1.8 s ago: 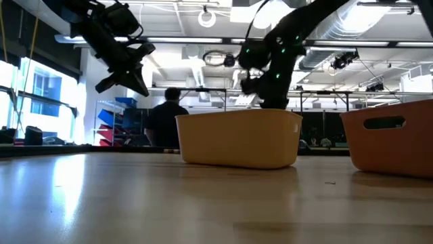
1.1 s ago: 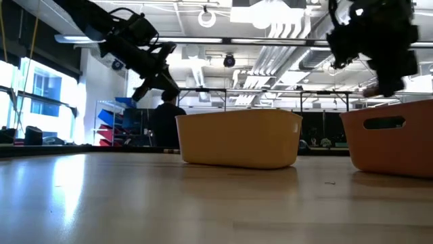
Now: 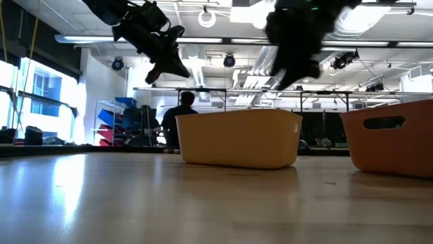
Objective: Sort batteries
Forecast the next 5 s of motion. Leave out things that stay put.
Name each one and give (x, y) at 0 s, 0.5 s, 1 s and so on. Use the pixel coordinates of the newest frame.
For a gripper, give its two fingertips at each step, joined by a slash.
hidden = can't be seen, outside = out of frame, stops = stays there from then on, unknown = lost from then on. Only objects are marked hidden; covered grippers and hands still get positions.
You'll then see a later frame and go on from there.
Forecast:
robot's left gripper: (189, 77)/(189, 77) (177, 92)/(177, 92) (162, 110)/(162, 110) (161, 115)/(161, 115) (159, 116)/(159, 116) (158, 117)/(158, 117) (157, 118)/(157, 118) (157, 119)/(157, 119) (156, 119)/(156, 119) (154, 123)/(154, 123) (155, 122)/(155, 122)
robot's right gripper: (273, 79)/(280, 91) (223, 121)/(235, 127) (224, 122)/(232, 129) (225, 146)/(229, 148) (228, 157)/(232, 157) (234, 171)/(236, 171) (228, 164)/(228, 164) (216, 130)/(216, 130) (223, 146)/(228, 149) (229, 166)/(232, 166) (225, 156)/(226, 156)

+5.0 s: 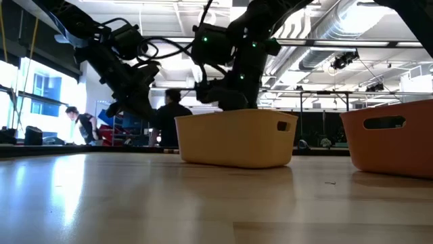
robot's left gripper: (155, 122)/(155, 122) (157, 121)/(157, 121) (167, 108)/(167, 108) (171, 97)/(171, 97) (169, 119)/(169, 118) (184, 134)/(184, 134) (180, 141)/(183, 142) (175, 160)/(177, 162) (171, 155)/(171, 155) (187, 128)/(187, 128) (171, 142)/(171, 142)
robot's right gripper: (225, 156)/(226, 156) (239, 111)/(239, 112) (379, 89)/(381, 90) outside (289, 81)/(303, 91) (278, 82)/(296, 93) (280, 83)/(295, 93) (277, 82)/(292, 92) (275, 81)/(290, 92) (274, 81)/(289, 91) (271, 83)/(284, 93)

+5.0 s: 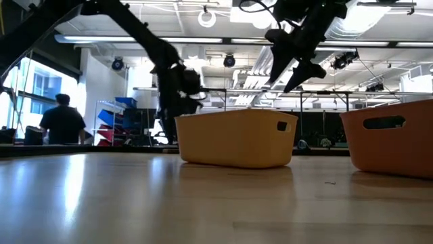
yellow plastic basket: (236, 138) (236, 138) (236, 138) (236, 138) (236, 138) (238, 138) (239, 138) (239, 138) (196, 136) (190, 135) (190, 135)
copper and black battery: (172, 151) (172, 151) (178, 154) (181, 155) (181, 155) hidden hidden hidden hidden hidden hidden
robot's left gripper: (171, 142)/(171, 142) (159, 150)/(159, 150) (169, 154)/(169, 154) (205, 148)/(205, 148) (185, 128)/(185, 128) (168, 156)/(168, 156) (206, 132)/(206, 132) (158, 121)/(158, 121) (139, 132)/(139, 132) (137, 150)/(137, 150) (139, 154)/(139, 154)
robot's right gripper: (271, 83)/(284, 93) (261, 90)/(273, 99) (261, 85)/(273, 96) (260, 84)/(273, 95) (259, 84)/(272, 94) (258, 84)/(270, 94) (258, 82)/(270, 94) (277, 136)/(278, 137) (233, 146)/(233, 146) (208, 110)/(208, 110) (227, 119)/(227, 119)

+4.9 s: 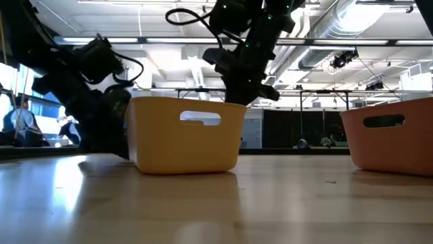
yellow plastic basket: (185, 135) (209, 134) (220, 134) (221, 134) (222, 134) (223, 134) (222, 134) (226, 131) (228, 133) stops
copper and black battery: hidden hidden hidden hidden hidden hidden hidden (292, 161) (312, 162) (306, 120) (421, 62)
robot's left gripper: (132, 159)/(132, 159) (176, 163)/(176, 163) (190, 146)/(190, 146) (186, 168)/(186, 168) (189, 136)/(189, 136) (126, 130)/(126, 130) (131, 120)/(131, 120) (130, 121)/(130, 121) (130, 121)/(130, 121) (133, 118)/(133, 118) (133, 118)/(133, 118)
robot's right gripper: (227, 119)/(227, 119) (228, 117)/(228, 117) (256, 117)/(256, 117) (246, 83)/(246, 83) (269, 110)/(269, 110) (264, 133)/(264, 133) (268, 141)/(290, 149) (279, 160)/(304, 166) (321, 172)/(324, 173) (299, 124)/(301, 124) (405, 78)/(410, 78)

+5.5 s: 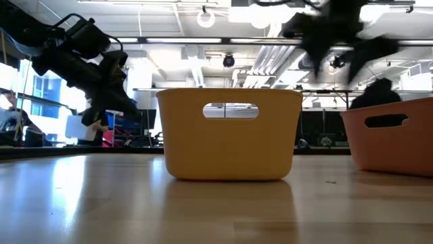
robot's right gripper: (320, 92)/(347, 97) (232, 129)/(245, 136) (207, 145)/(220, 149) (210, 154)/(221, 154) (209, 152)/(220, 153) (210, 152)/(220, 153) (216, 150)/(222, 150) (217, 150)/(224, 151) (215, 151)/(220, 152) (224, 151)/(224, 151) (238, 137)/(238, 137)

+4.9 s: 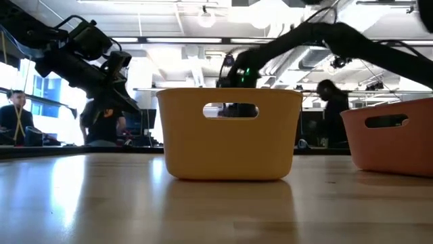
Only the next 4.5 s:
robot's left gripper: (140, 113)/(140, 113) (140, 113)/(140, 113) (140, 114)/(140, 114) (140, 115)/(140, 115) (140, 115)/(140, 115) (140, 115)/(140, 115) (140, 115)/(140, 115) (140, 115)/(140, 115) (134, 119)/(134, 119) (130, 120)/(130, 120)
robot's right gripper: (245, 145)/(245, 145) (215, 140)/(215, 140) (223, 152)/(223, 152) (229, 140)/(229, 140) (202, 143)/(202, 143) (214, 153)/(214, 153) (202, 137)/(202, 137) (201, 146)/(201, 146) (181, 120)/(181, 120) (176, 139)/(176, 139)

